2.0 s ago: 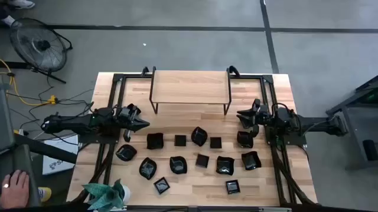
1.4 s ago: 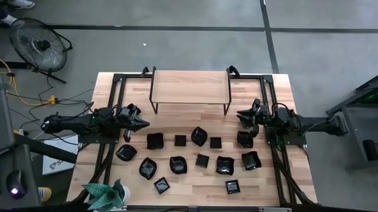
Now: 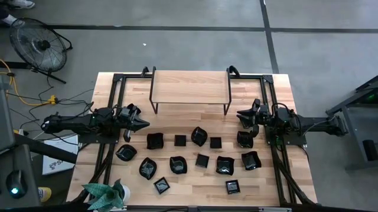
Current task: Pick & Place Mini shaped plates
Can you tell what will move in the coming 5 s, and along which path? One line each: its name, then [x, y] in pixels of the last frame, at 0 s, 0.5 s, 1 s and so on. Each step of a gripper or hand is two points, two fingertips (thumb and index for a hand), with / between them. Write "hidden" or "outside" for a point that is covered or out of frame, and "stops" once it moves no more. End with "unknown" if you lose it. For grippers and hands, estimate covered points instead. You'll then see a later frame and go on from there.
robot's right gripper: [236, 115]/[236, 112] [236, 115]/[236, 112] [236, 115]/[236, 112] [237, 114]/[237, 111] [245, 106]/[245, 103] [257, 98]/[259, 97] [253, 106]/[255, 103] [251, 107]/[252, 104] [254, 106]/[256, 104] [257, 115]/[260, 114] [256, 118]/[259, 117]

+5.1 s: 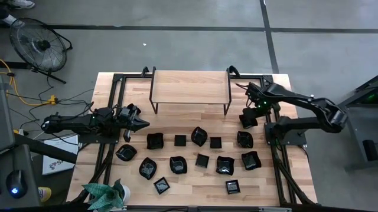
black wavy square mini plate: [248, 121] [248, 121] [249, 120] [249, 120] [249, 120] [250, 115] [249, 100] [238, 86] [223, 82] [216, 81] [214, 82]
hand on the right: outside outside outside outside outside outside outside outside [242, 211]/[262, 203] [241, 211]/[257, 201] [239, 211]/[250, 198]
robot's right gripper: [255, 117]/[259, 116] [253, 118]/[258, 117] [253, 119]/[257, 117] [255, 118]/[256, 118] [255, 117]/[255, 117] [256, 115]/[256, 115] [257, 95]/[257, 95] [244, 78]/[244, 78] [225, 75]/[225, 75] [220, 80]/[221, 80] [220, 81]/[220, 81]

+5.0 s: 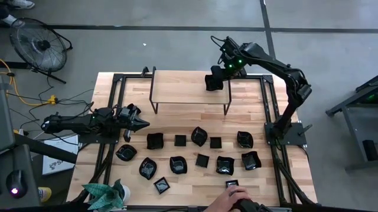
hand on the right: [239, 211]/[250, 198] [239, 210]/[251, 197] [245, 211]/[263, 208] outside outside outside outside outside outside outside outside
robot's right gripper: [220, 81]/[220, 81] [220, 81]/[221, 81] [228, 82]/[230, 81] [245, 92]/[248, 90] [252, 114]/[255, 113] [250, 129]/[253, 128] [247, 132]/[250, 130] [247, 134]/[249, 131] [245, 135]/[248, 131] stops

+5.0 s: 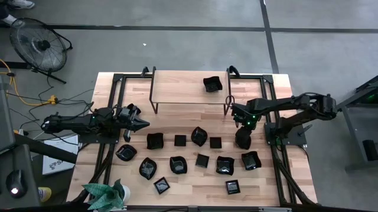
black leaf-shaped mini plate: [243, 140] [241, 139] [242, 137] [241, 133] [235, 122] [215, 103] [194, 85] [186, 80] [186, 79] [186, 79] [188, 81]
hand on the right: outside outside outside outside outside outside outside [196, 211]/[214, 208] [199, 209]/[212, 200] [202, 208]/[211, 195] [202, 207]/[211, 194]
robot's right gripper: [246, 134]/[246, 133] [246, 134]/[246, 134] [247, 133]/[247, 133] [249, 128]/[249, 128] [240, 118]/[240, 118] [220, 97]/[220, 97] [200, 81]/[200, 81] [193, 78]/[193, 78] [192, 78]/[192, 78] [194, 78]/[194, 78] [196, 79]/[196, 79]

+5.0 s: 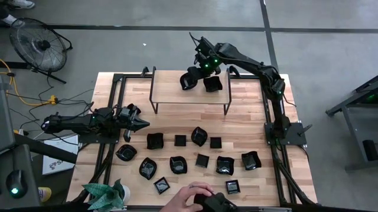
hand on the right: [202, 207]/[211, 194] [202, 207]/[211, 194] [203, 207]/[211, 194] [203, 207]/[212, 194] [204, 208]/[213, 194] [209, 210]/[219, 195] [214, 211]/[229, 210] outside outside outside outside
robot's right gripper: [196, 79]/[196, 79] [197, 80]/[197, 80] [197, 80]/[197, 80] [197, 80]/[197, 80] [196, 80]/[198, 80] [195, 74]/[198, 72] [217, 85]/[220, 82] [246, 107]/[250, 104] [257, 123]/[259, 120] [254, 135]/[254, 131] [246, 143]/[248, 141]

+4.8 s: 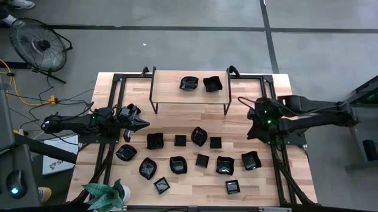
black wavy square mini plate: [251, 161] [251, 161] [251, 161] [251, 161] [252, 161] [252, 161] [248, 161] [243, 161] [243, 147] [244, 124] [237, 102]
robot's right gripper: [247, 139]/[247, 136] [246, 150]/[250, 148] [242, 161]/[246, 159] [241, 164]/[245, 162] [240, 164]/[244, 161] [243, 162]/[245, 161] [244, 163]/[244, 163] [246, 157]/[246, 157] [241, 137]/[241, 137] [232, 107]/[232, 107] [222, 88]/[222, 88]

